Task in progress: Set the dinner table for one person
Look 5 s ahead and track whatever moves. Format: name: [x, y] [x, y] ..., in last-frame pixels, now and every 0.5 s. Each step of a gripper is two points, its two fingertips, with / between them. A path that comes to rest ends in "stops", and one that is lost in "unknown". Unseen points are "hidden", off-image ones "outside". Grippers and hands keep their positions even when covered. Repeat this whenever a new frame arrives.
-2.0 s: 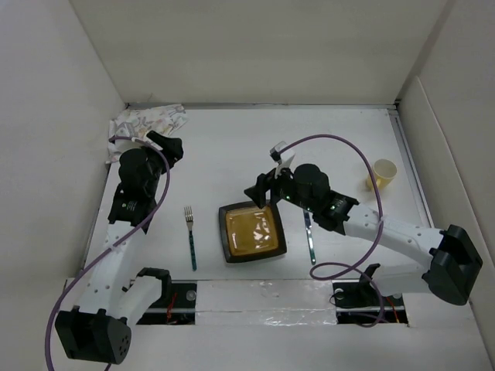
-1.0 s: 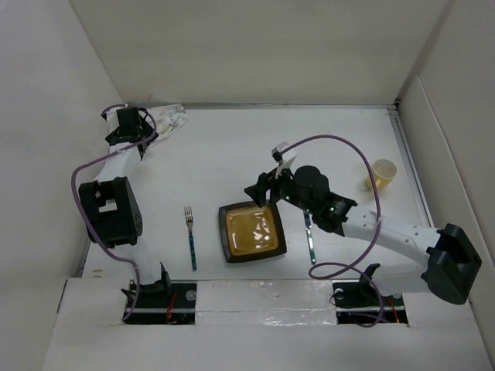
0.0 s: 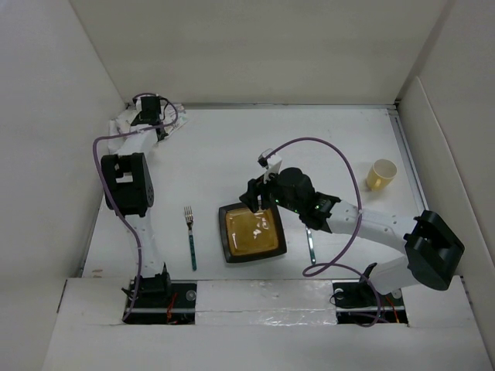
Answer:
animal-print cloth placemat: [145, 127] [216, 104] [241, 133] [233, 149] [229, 157] [227, 152] [223, 152] [221, 152] [223, 154] [226, 124] [243, 139]
robot's left gripper: [154, 138]/[156, 138] [222, 33]/[225, 32] [187, 63]/[189, 62] [171, 101]/[173, 99] [176, 95]/[178, 94] [173, 85]/[175, 84] [175, 91]/[177, 90] [174, 94]/[176, 93] [174, 95]/[175, 94] [138, 72]/[140, 70] [170, 106]/[188, 95]
robot's right gripper: [240, 197]/[252, 188] [245, 190]/[254, 185] [256, 180]/[277, 173] [275, 185]/[286, 185] [274, 181]/[275, 181] [278, 152]/[279, 152] [262, 175]/[276, 174] [263, 175]/[267, 175] [268, 167]/[268, 167] [297, 119]/[297, 119] [306, 134]/[306, 134]

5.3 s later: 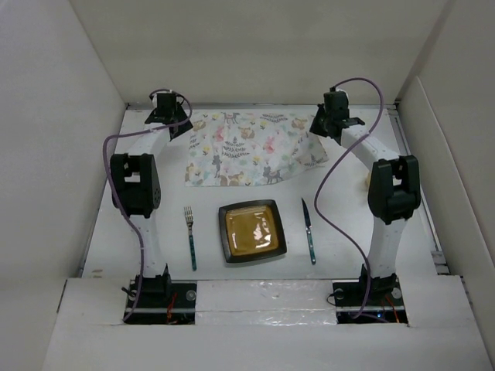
robot's left gripper: [177, 131]/[189, 125] [183, 168]/[194, 161] [179, 186]/[189, 179] [182, 185]/[185, 183] [181, 187]/[183, 186] [177, 183]/[186, 177] [183, 182]/[192, 179] [187, 180]/[192, 178] [187, 181]/[189, 181] [186, 190]/[189, 189] [183, 144]/[199, 139]
robot's right gripper: [312, 129]/[312, 129] [319, 138]/[319, 138] [307, 158]/[313, 159] [287, 169]/[292, 169] [280, 168]/[286, 168] [279, 170]/[285, 170] [279, 171]/[284, 171] [281, 167]/[286, 167] [283, 168]/[288, 167] [285, 169]/[285, 169] [277, 215]/[290, 212]

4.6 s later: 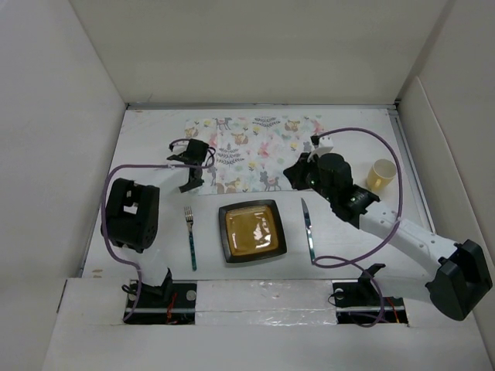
square brown plate with black rim: [252, 231] [252, 231] [252, 231] [246, 234] [244, 202] [247, 170] [251, 142] [254, 147] stops
yellow mug: [381, 175] [381, 175] [381, 175] [381, 175] [381, 175] hidden hidden hidden hidden [381, 175] [369, 156]
robot's left gripper: [185, 187]/[191, 185] [184, 147]/[200, 143] [180, 164]/[198, 163] [174, 163]/[193, 162] [173, 163]/[192, 162] [173, 163]/[192, 162] [173, 163]/[192, 162] [174, 163]/[192, 162] [180, 163]/[183, 163] [173, 164]/[190, 165] [174, 164]/[190, 165]
robot's right gripper: [284, 171]/[284, 171] [277, 218]/[289, 216] [272, 223]/[277, 224] [267, 224]/[267, 224] [264, 193]/[264, 193] [272, 138]/[272, 138] [270, 138]/[271, 138] [271, 140]/[279, 146] [319, 124]/[319, 124] [376, 153]/[388, 161] [375, 163]/[375, 163]

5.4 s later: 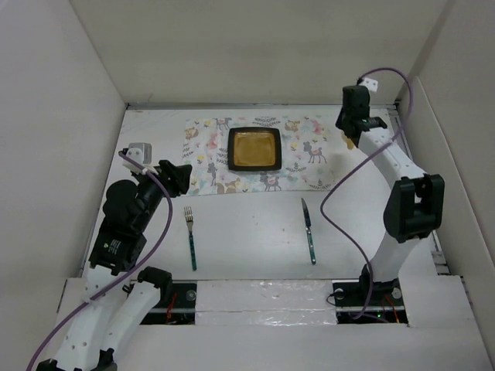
yellow mug: [353, 133] [322, 118] [314, 120] stops
green-handled knife: [309, 231] [309, 231] [309, 231] [309, 231] [309, 231] [309, 231] [306, 231] [293, 224] [292, 184] [294, 153] [296, 154]
robot's right gripper: [348, 121]/[348, 121] [315, 108]/[315, 108] [308, 112]/[308, 112] [301, 113]/[314, 113] [322, 130]/[322, 130] [304, 224]/[319, 224] [303, 240]/[309, 240] [292, 240]/[294, 240] [295, 188]/[297, 188] [296, 160]/[297, 160] [295, 161]/[301, 162]

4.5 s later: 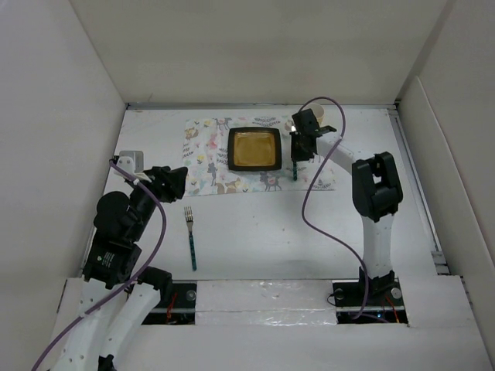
green-handled fork: [191, 238] [191, 238] [191, 238] [191, 238] [191, 238] [191, 238] [192, 235] [201, 198] [211, 153] [205, 153] [206, 154]
robot's left gripper: [170, 165]/[186, 166] [170, 165]/[186, 165] [183, 171]/[186, 170] [185, 204]/[200, 200] [187, 239]/[202, 234] [185, 239]/[198, 234] [193, 234]/[196, 233] [198, 188]/[202, 186] [211, 144]/[215, 144] [204, 148]/[207, 148] [203, 149]/[211, 149]
robot's right gripper: [295, 160]/[297, 160] [296, 161]/[301, 162] [293, 156]/[293, 156] [292, 187]/[294, 186] [295, 184]/[298, 183] [299, 182]/[302, 181] [300, 181]/[303, 181] [297, 183]/[300, 182] [295, 184]/[298, 183] [290, 187]/[294, 186] [291, 187]/[294, 186]

